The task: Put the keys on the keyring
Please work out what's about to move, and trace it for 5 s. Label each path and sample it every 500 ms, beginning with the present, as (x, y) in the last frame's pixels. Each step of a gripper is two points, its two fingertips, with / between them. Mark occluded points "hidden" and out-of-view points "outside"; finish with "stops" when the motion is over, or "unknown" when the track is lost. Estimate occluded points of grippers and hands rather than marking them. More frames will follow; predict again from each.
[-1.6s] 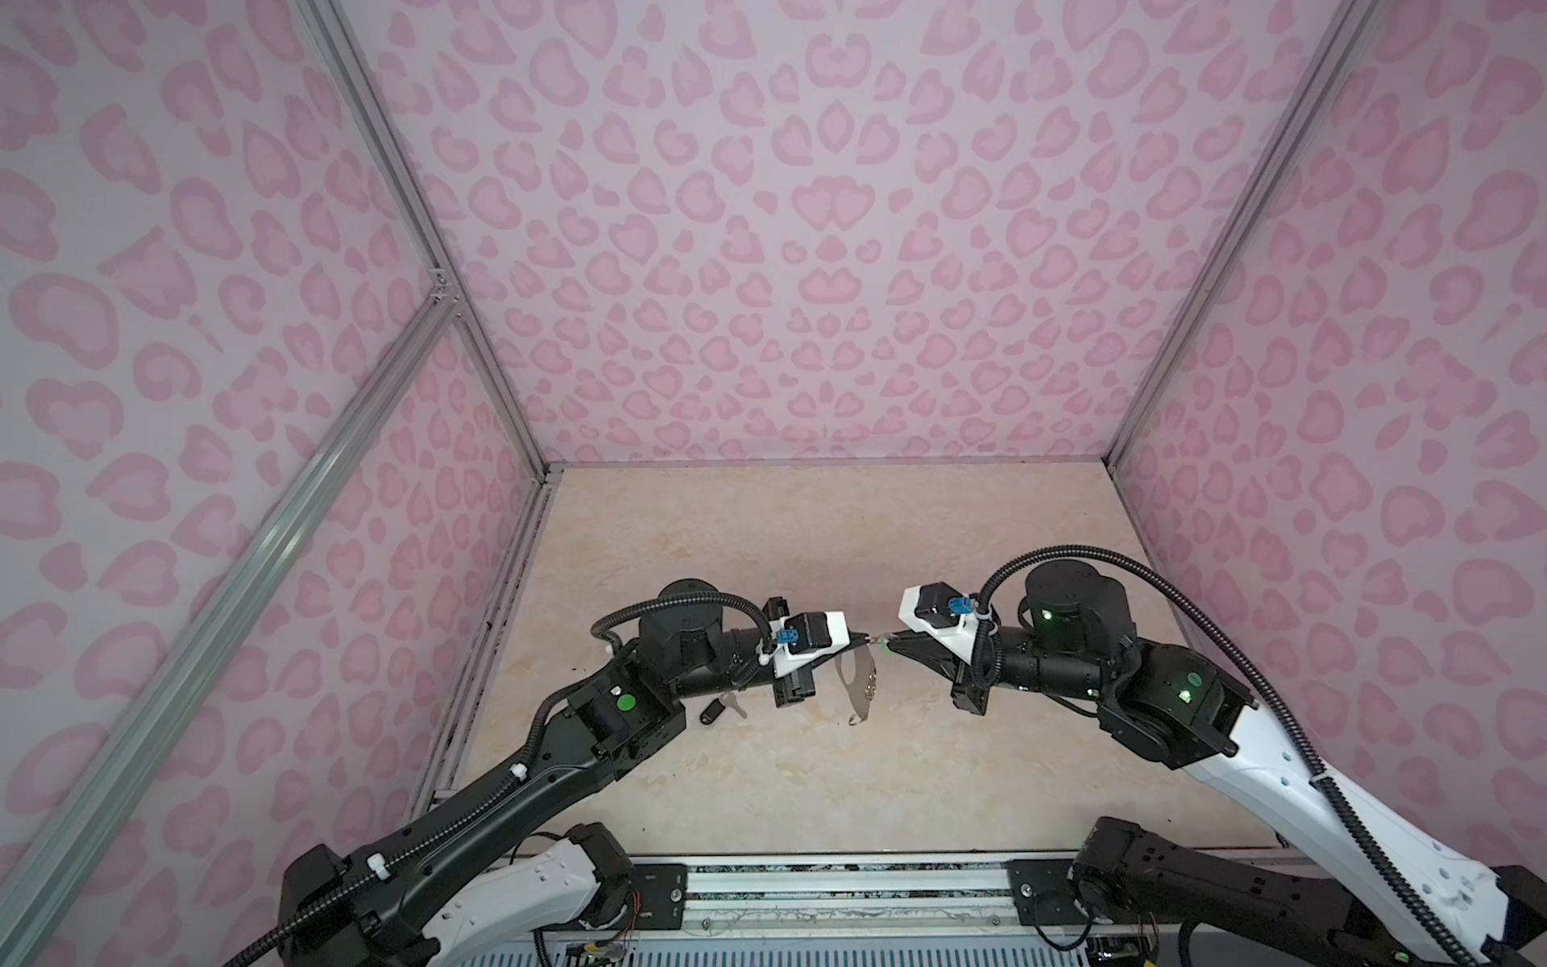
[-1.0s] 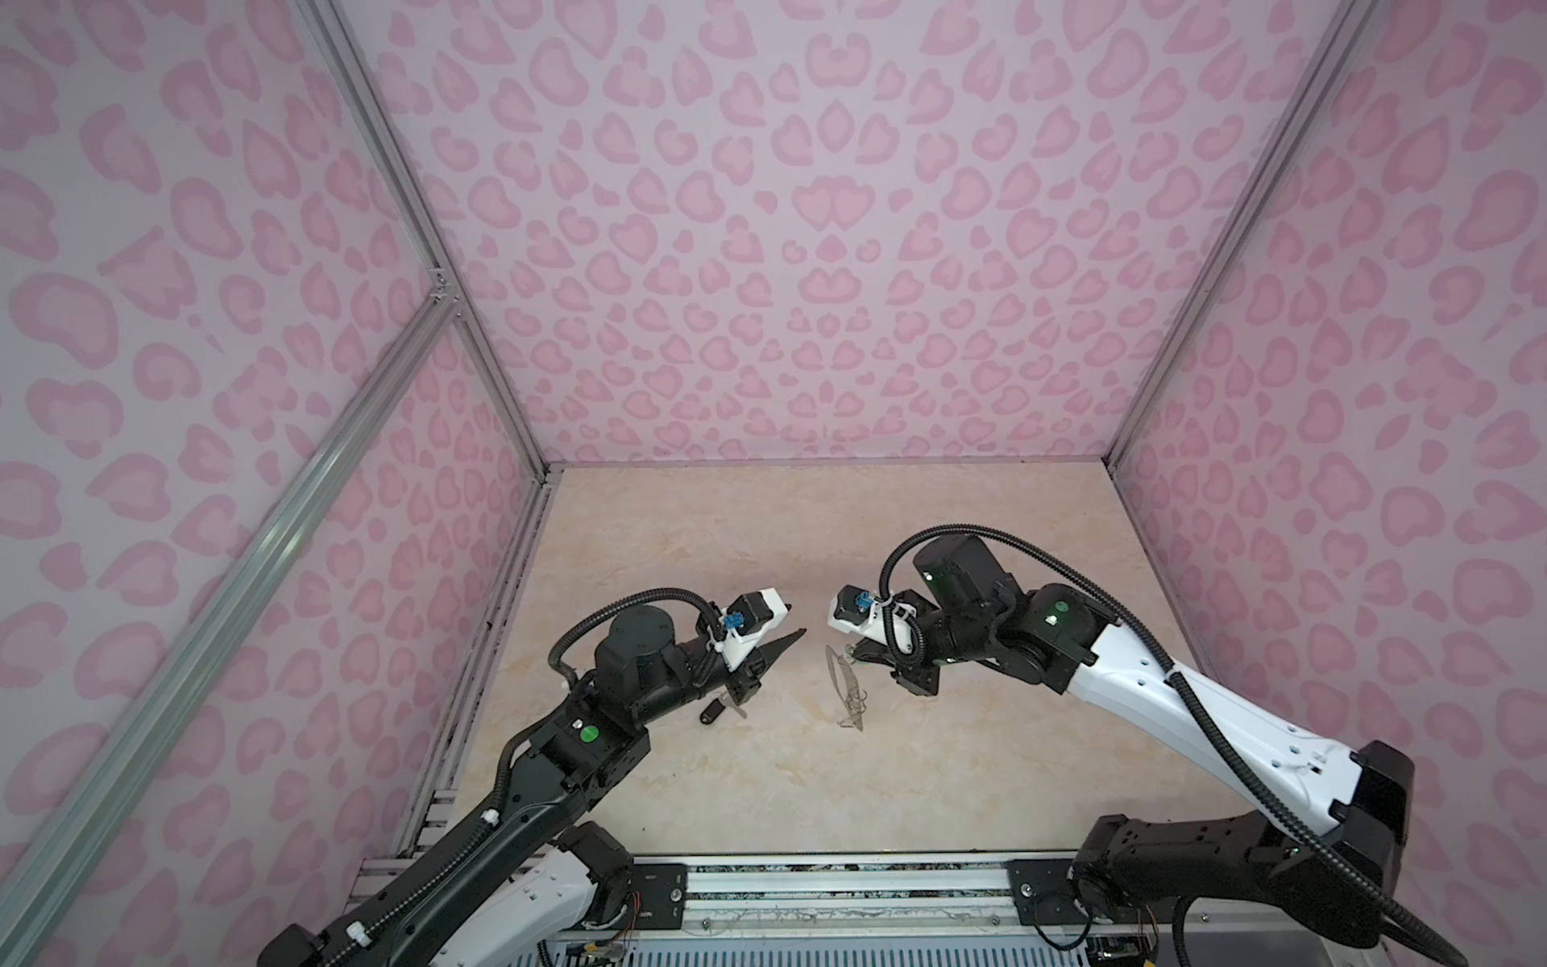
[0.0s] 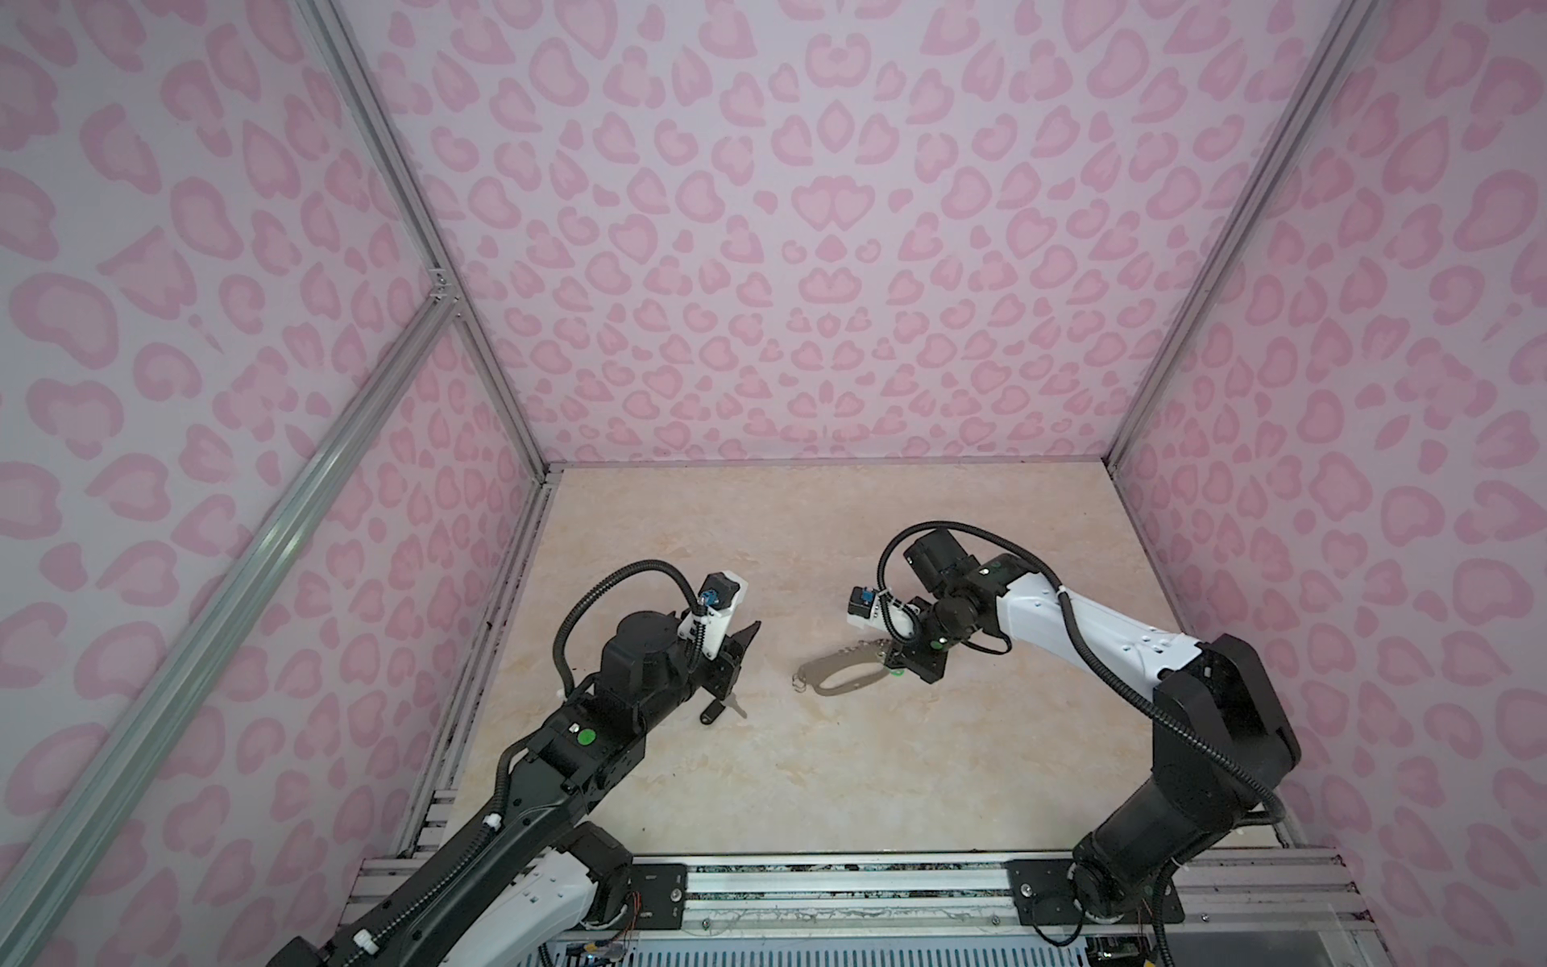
key with green tag: (897, 670) (919, 683) (933, 691) stops
robot's left gripper: (734, 607)/(757, 623) (746, 608)/(768, 625) (742, 609)/(765, 627) (710, 602)/(753, 623) (706, 590)/(748, 602) stops
robot's right gripper: (890, 666)/(890, 665) (928, 688)/(928, 687) (936, 689)/(936, 689) (948, 649)/(954, 636) (847, 653)/(853, 642) (821, 658)/(827, 648) (822, 657)/(828, 648) (834, 677)/(836, 671) (823, 648)/(826, 641) stops

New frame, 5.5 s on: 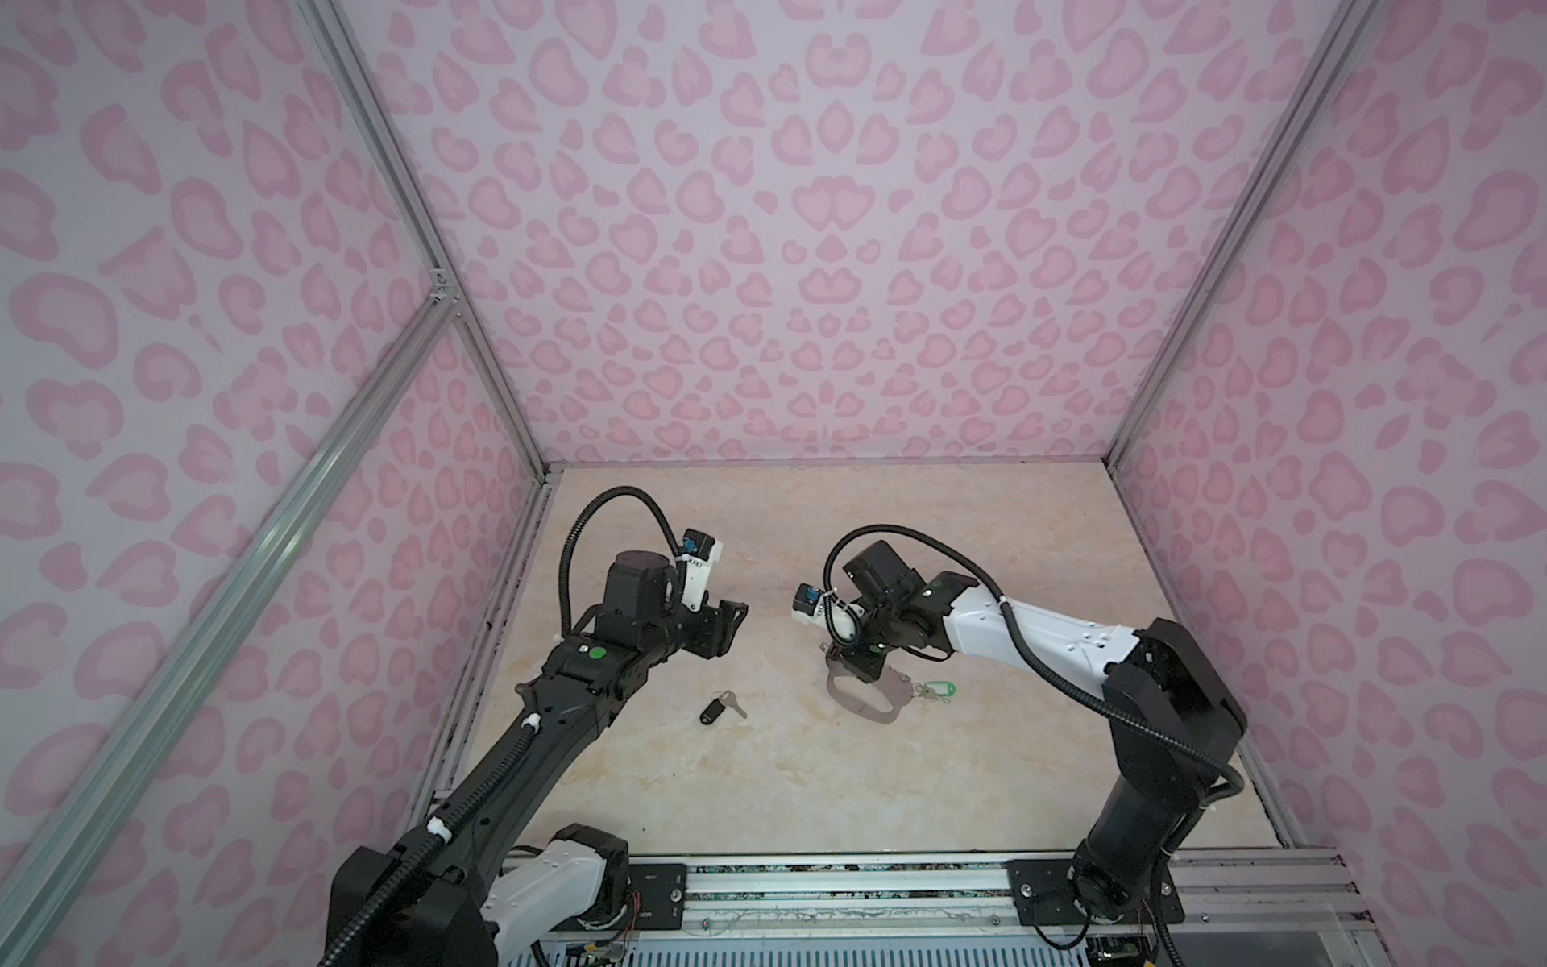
metal keyring plate: (868, 687) (819, 660) (844, 682) (832, 701) (813, 695) (829, 706) (833, 703) (838, 686) (841, 667) stops
key with green tag: (935, 689) (853, 672) (861, 703) (848, 728) (817, 717) (817, 733) (816, 732) (834, 705) (822, 682) (830, 698) (838, 689)
robot's left gripper: (710, 596)/(745, 610) (759, 620)/(775, 653) (798, 631)/(804, 663) (814, 635)/(816, 663) (821, 649)/(821, 668) (828, 663)/(827, 671) (829, 664)/(829, 665) (837, 649)/(837, 650) (846, 627)/(846, 628) stops
robot's right gripper: (832, 655)/(832, 654) (847, 648)/(847, 648) (845, 651)/(845, 650) (840, 669)/(840, 668) (836, 673)/(836, 673) (835, 674)/(835, 674) (848, 674)/(848, 660) (851, 657)/(853, 642) stops

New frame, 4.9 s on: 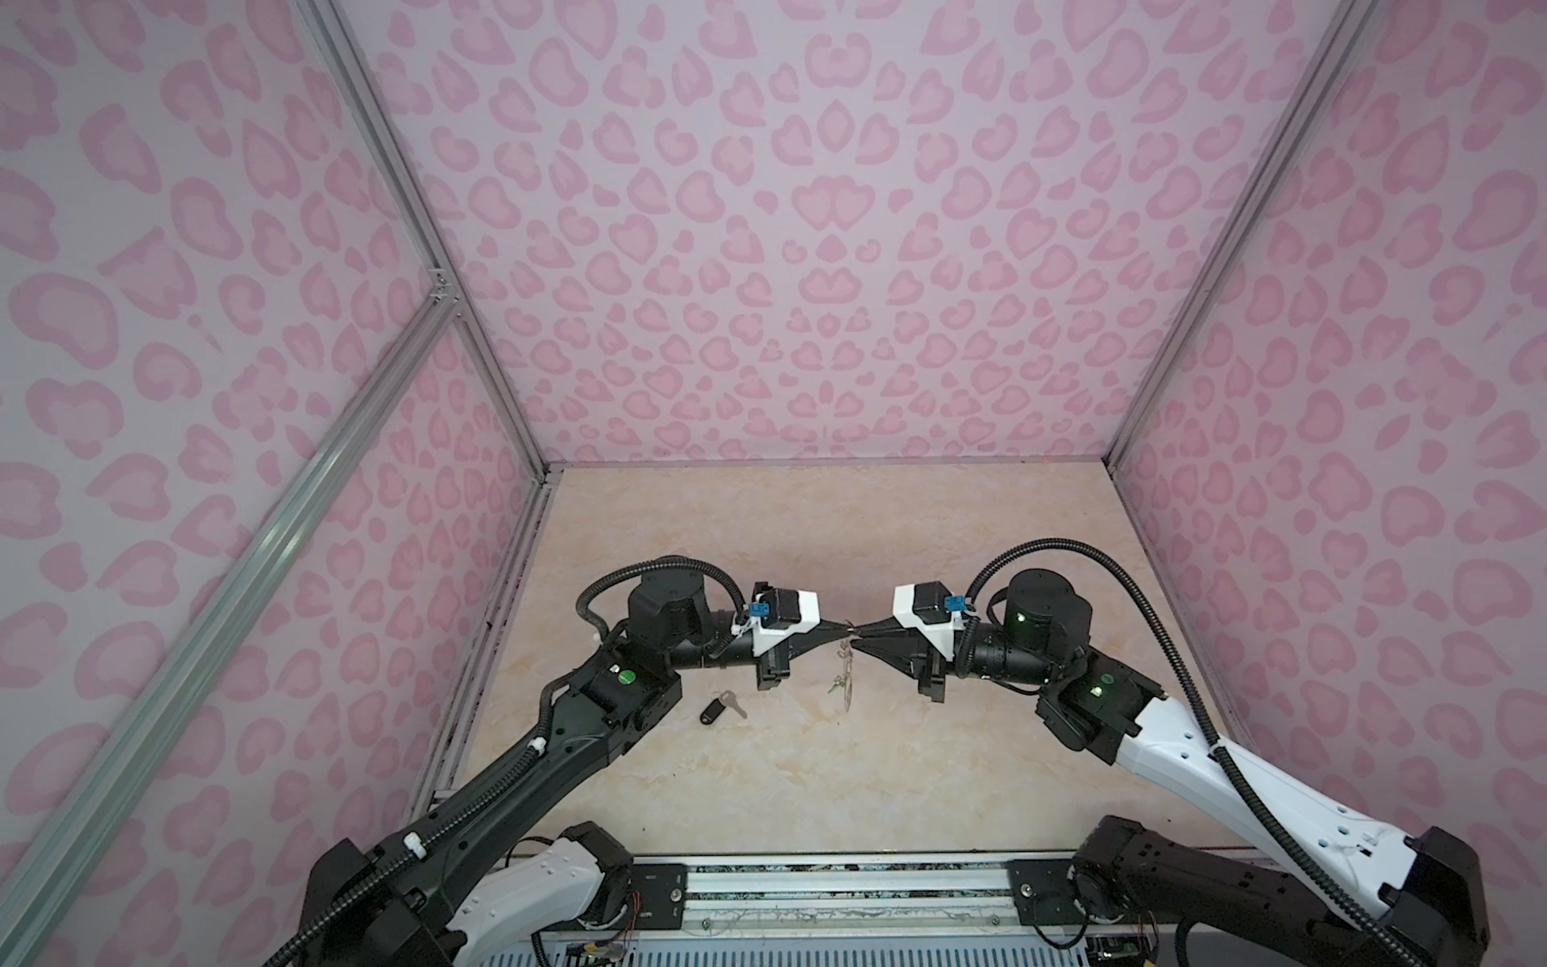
key with green tag: (839, 687) (834, 701) (839, 706) (845, 713) (845, 704) (840, 698) (841, 707) stops
robot's left gripper: (849, 631)/(849, 631) (846, 628)/(847, 641) (836, 617)/(838, 637) (838, 633)/(840, 649) (834, 649)/(834, 649) (838, 637)/(838, 637) (836, 659)/(836, 659) stops
robot's right gripper: (852, 642)/(853, 633) (851, 638)/(851, 637) (850, 642)/(850, 641) (845, 652)/(845, 651) (858, 658)/(860, 640) (857, 657)/(858, 647) (855, 673)/(857, 659) (848, 683)/(851, 667) (831, 674)/(833, 660) (839, 669)/(841, 655) (846, 688)/(848, 676)

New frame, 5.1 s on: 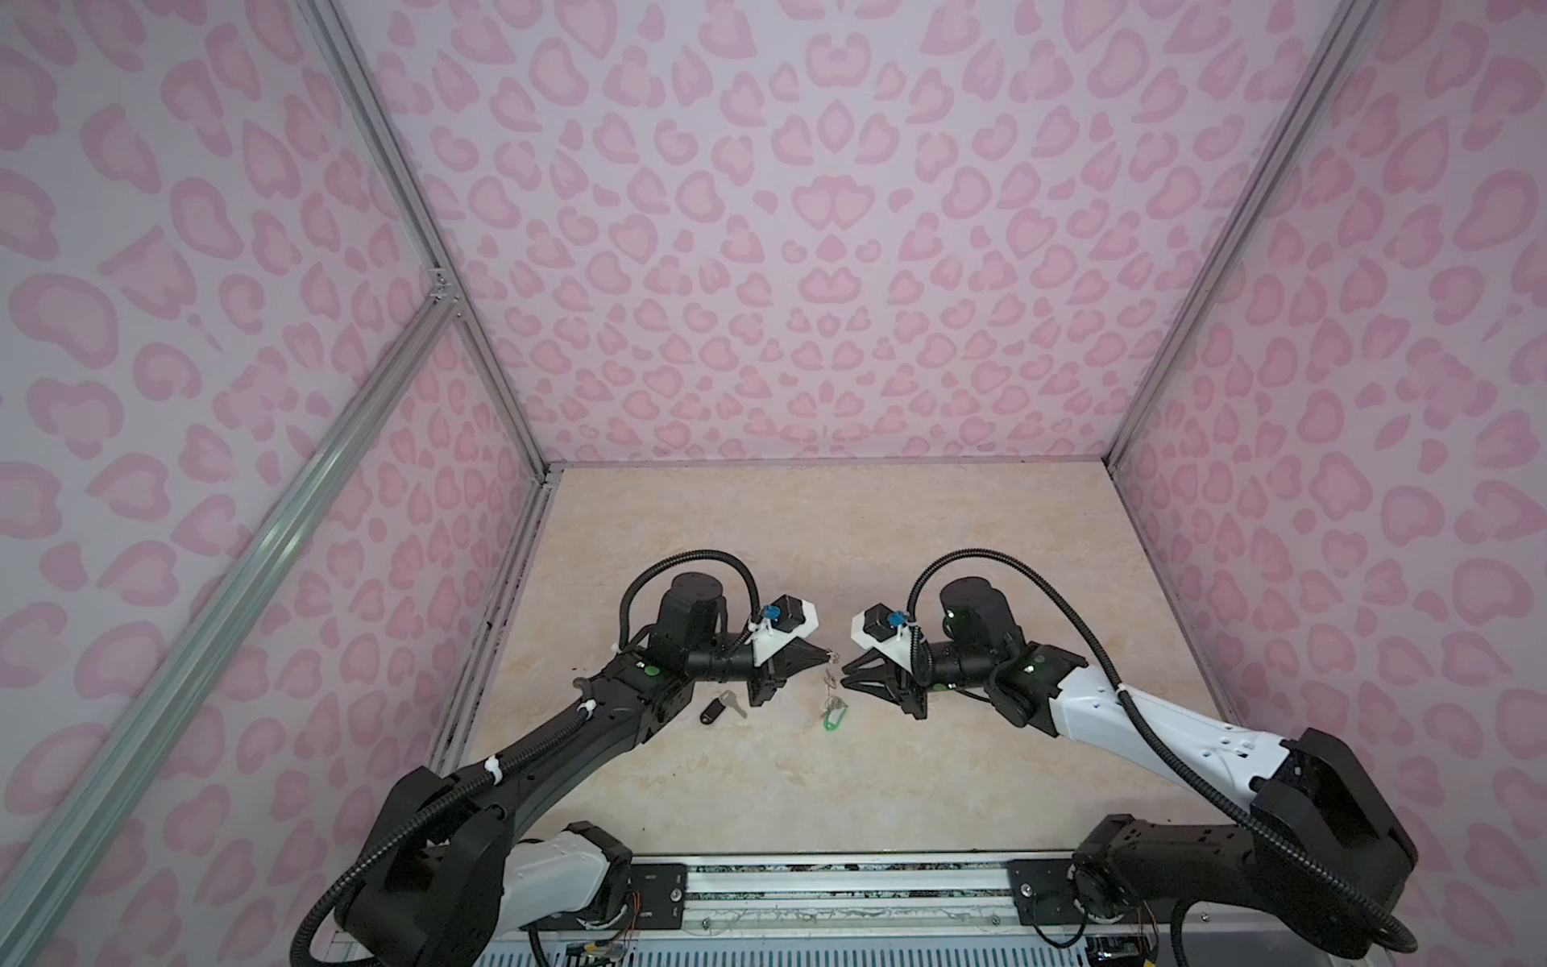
metal keyring plate: (834, 687) (837, 679) (840, 671) (844, 662) (841, 662) (841, 670) (863, 655) (873, 684) (867, 683) stops
key with green tag: (834, 716) (839, 708) (845, 700) (851, 691) (846, 691) (827, 689) (861, 677) (868, 701) (864, 699) stops
robot's left gripper: (828, 657)/(828, 657) (834, 625)/(834, 626) (839, 623)/(839, 623) (843, 623)/(843, 624) (845, 624)/(845, 625) (833, 603)/(840, 632) (754, 608)/(778, 628) (703, 687)/(735, 692) (699, 714)/(737, 715) (728, 714)/(764, 712) (712, 698)/(750, 698)
robot's right gripper: (843, 681)/(844, 672) (854, 653)/(855, 645) (852, 632)/(853, 625) (851, 634)/(851, 627) (848, 631)/(848, 627) (852, 632)/(852, 632) (874, 632)/(874, 632) (883, 649)/(883, 648) (879, 659)/(879, 659) stops

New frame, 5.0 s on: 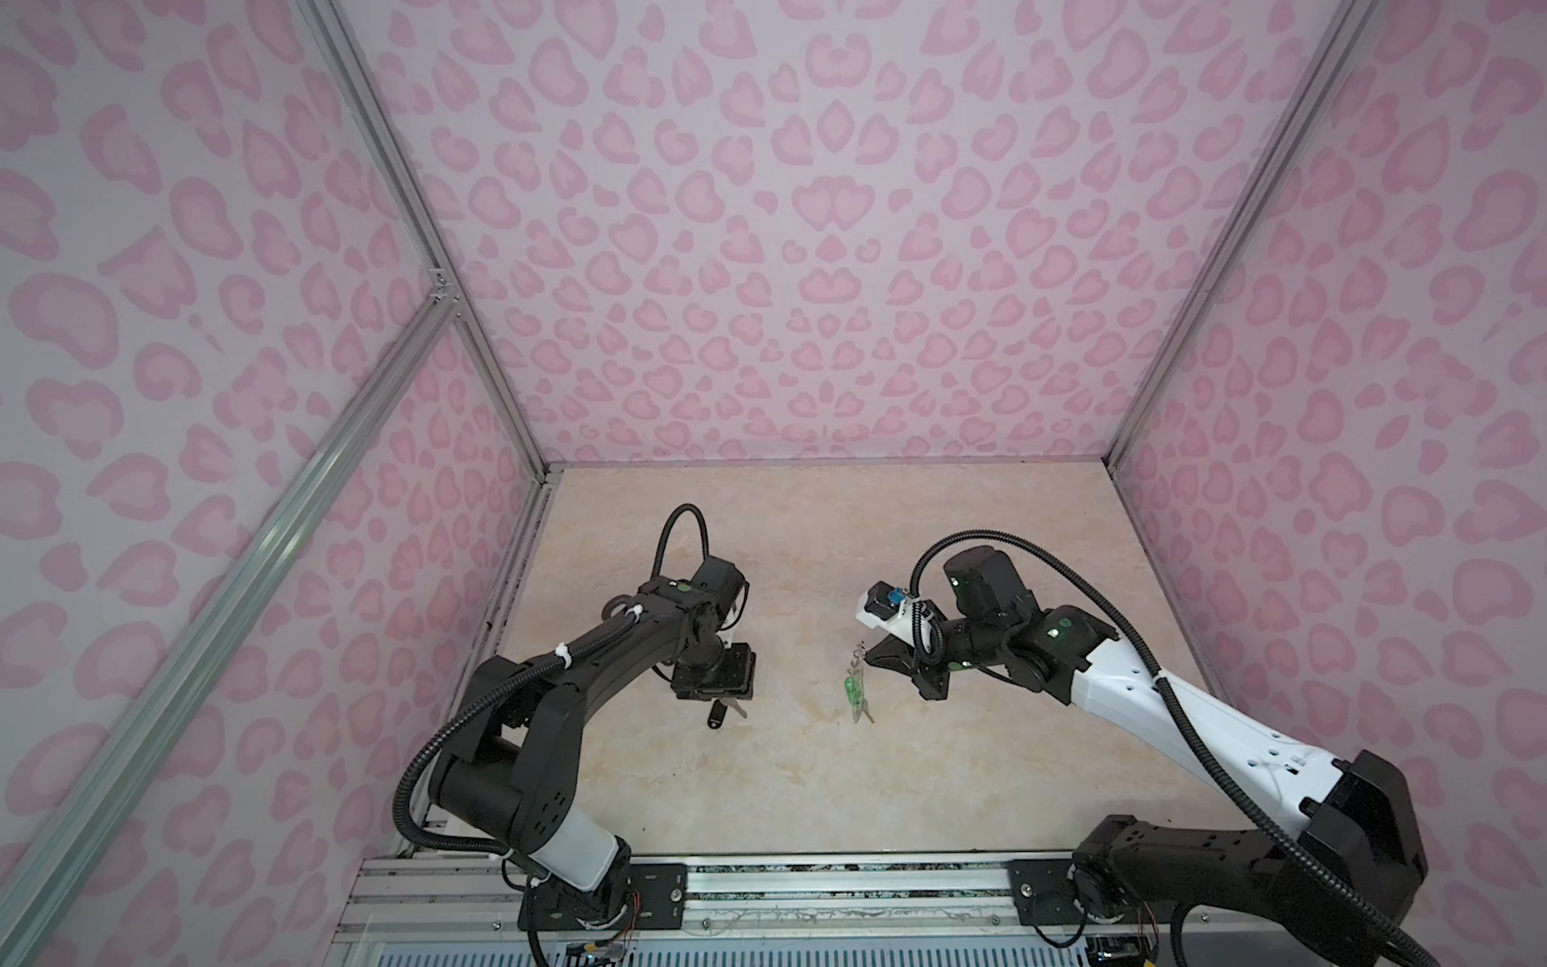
key with black tag: (723, 711) (738, 709) (748, 707) (752, 703) (754, 701) (754, 700) (759, 689) (770, 665) (800, 640) (830, 635) (836, 631)
robot's left gripper: (712, 698)/(750, 697) (706, 715)/(745, 715) (746, 704)/(780, 701) (718, 680)/(746, 685) (725, 682)/(741, 686) (728, 695)/(741, 698) (737, 695)/(740, 696) (750, 675)/(750, 675) (803, 628)/(804, 629) (838, 628)/(838, 629) (840, 619)/(840, 620)
robot's right gripper: (868, 659)/(868, 659) (876, 663)/(876, 662) (882, 660)/(882, 659) (872, 659)/(872, 658) (871, 659)/(871, 659) (871, 660)/(871, 660) (872, 661)/(872, 660) (873, 658)/(873, 658) (868, 636)/(869, 635) stops

